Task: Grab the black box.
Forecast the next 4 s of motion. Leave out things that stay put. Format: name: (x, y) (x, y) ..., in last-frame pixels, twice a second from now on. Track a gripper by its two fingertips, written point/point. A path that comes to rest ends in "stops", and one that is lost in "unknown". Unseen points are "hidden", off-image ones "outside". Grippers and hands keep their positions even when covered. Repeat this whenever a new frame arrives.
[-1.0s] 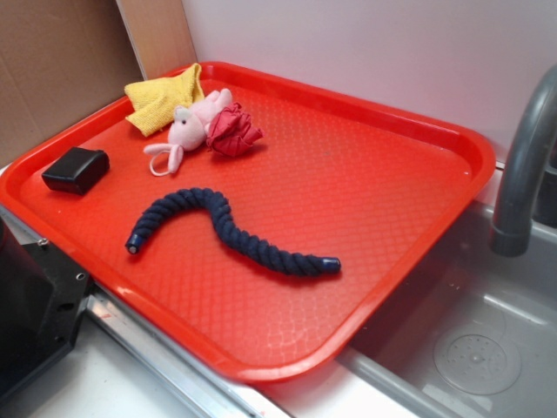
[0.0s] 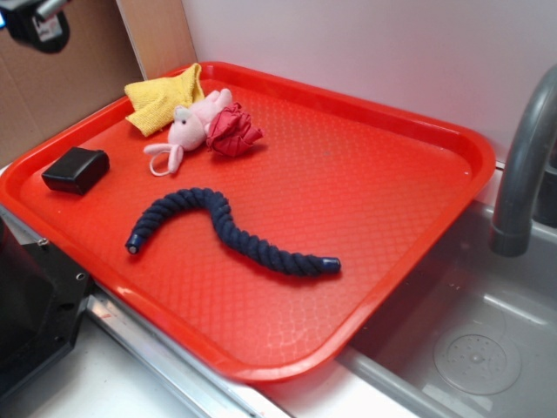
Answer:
black box: (76, 170) (76, 170) (76, 170) (76, 170) (76, 170) (76, 169) (80, 163) (78, 133) (95, 39)
robot's right gripper: (7, 10)/(57, 23) (19, 66)/(68, 75) (21, 109)/(68, 117) (42, 143)/(88, 146) (63, 152)/(108, 155) (66, 161)/(113, 168) (79, 159)/(124, 171) (57, 118)/(102, 131) (106, 30)/(146, 38)

